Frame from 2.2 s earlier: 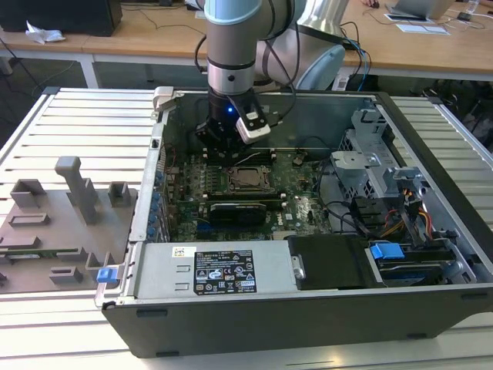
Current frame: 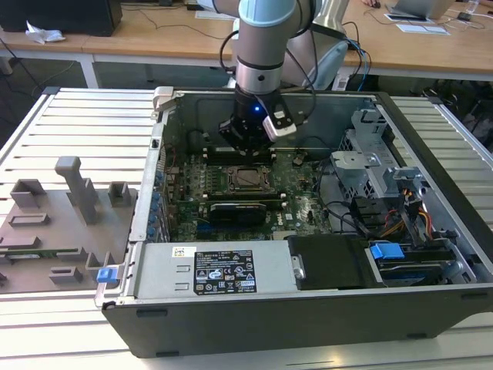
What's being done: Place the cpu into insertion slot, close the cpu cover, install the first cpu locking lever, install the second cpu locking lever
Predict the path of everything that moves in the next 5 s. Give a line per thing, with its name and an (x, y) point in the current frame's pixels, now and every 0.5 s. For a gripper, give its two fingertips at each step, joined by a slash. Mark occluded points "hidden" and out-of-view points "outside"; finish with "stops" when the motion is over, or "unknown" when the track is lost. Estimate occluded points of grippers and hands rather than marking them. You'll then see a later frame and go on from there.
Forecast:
gripper: (249, 164)/(248, 164) (251, 165)/(250, 165) (252, 165)/(252, 165) (253, 164)/(252, 164) (253, 163)/(253, 163) (254, 171)/(254, 171) (254, 173)/(254, 173) (255, 170)/(254, 170) (255, 169)/(255, 169) stops

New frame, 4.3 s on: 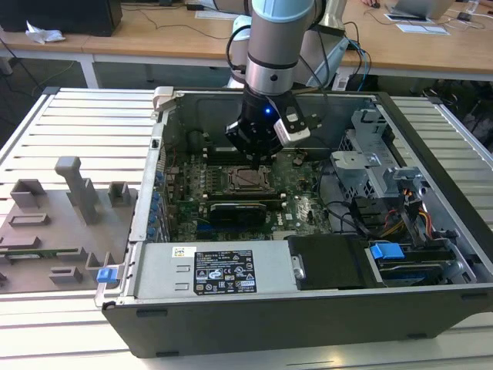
gripper: (255, 168)/(255, 168) (255, 167)/(255, 167) (255, 165)/(255, 165) (256, 162)/(255, 162) (256, 159)/(256, 159) (256, 157)/(256, 157) (257, 154)/(256, 154) (257, 158)/(257, 158) (258, 165)/(257, 165) stops

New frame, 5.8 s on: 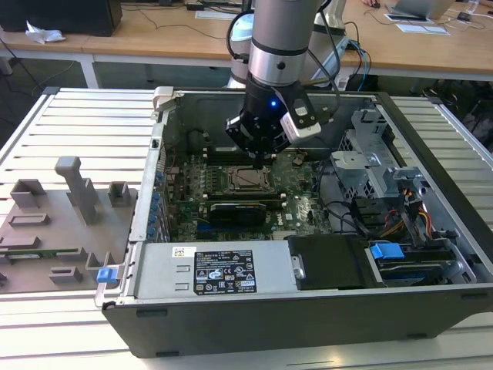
gripper: (258, 167)/(258, 167) (258, 170)/(258, 170) (259, 172)/(258, 172) (259, 173)/(259, 173) (259, 177)/(259, 177) (260, 179)/(259, 179) (259, 181)/(259, 181) (259, 183)/(259, 183) (259, 182)/(258, 182) (258, 185)/(258, 185) (258, 189)/(257, 189)

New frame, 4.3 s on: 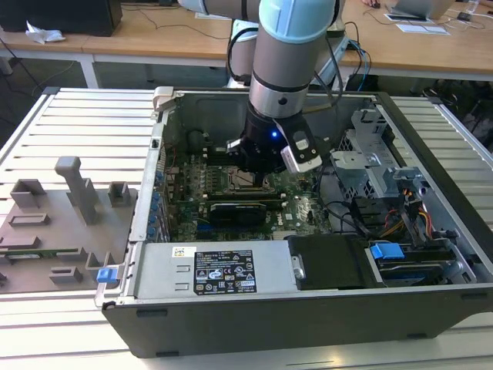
gripper: (258, 184)/(258, 184) (258, 188)/(257, 188) (257, 189)/(257, 189) (257, 191)/(257, 191) stops

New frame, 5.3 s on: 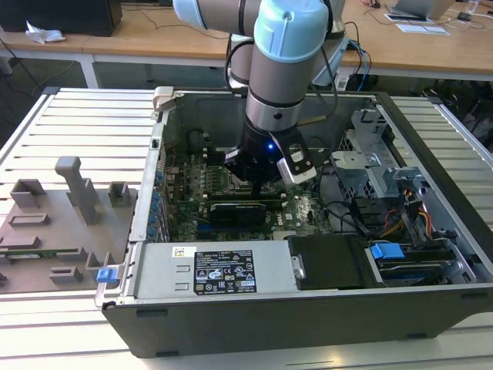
gripper: (256, 192)/(256, 192) (258, 195)/(257, 195) (266, 193)/(266, 193) (266, 187)/(266, 187) (251, 189)/(251, 189) (239, 191)/(238, 191) (230, 192)/(230, 192) (226, 191)/(225, 191) stops

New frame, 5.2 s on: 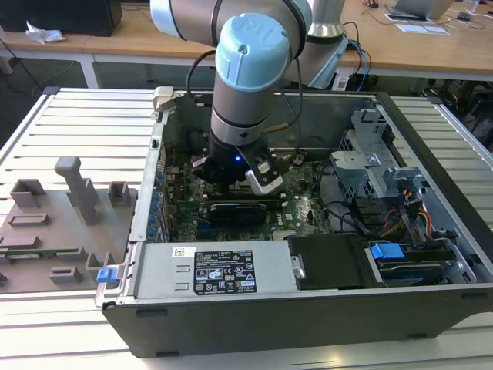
gripper: (225, 190)/(224, 190) (226, 190)/(226, 190) (226, 191)/(226, 191) (227, 186)/(226, 186) (236, 183)/(236, 183) (247, 182)/(247, 182) (255, 178)/(254, 178) (255, 180)/(254, 180) (252, 181)/(252, 181) (250, 179)/(250, 179) (251, 172)/(251, 172)

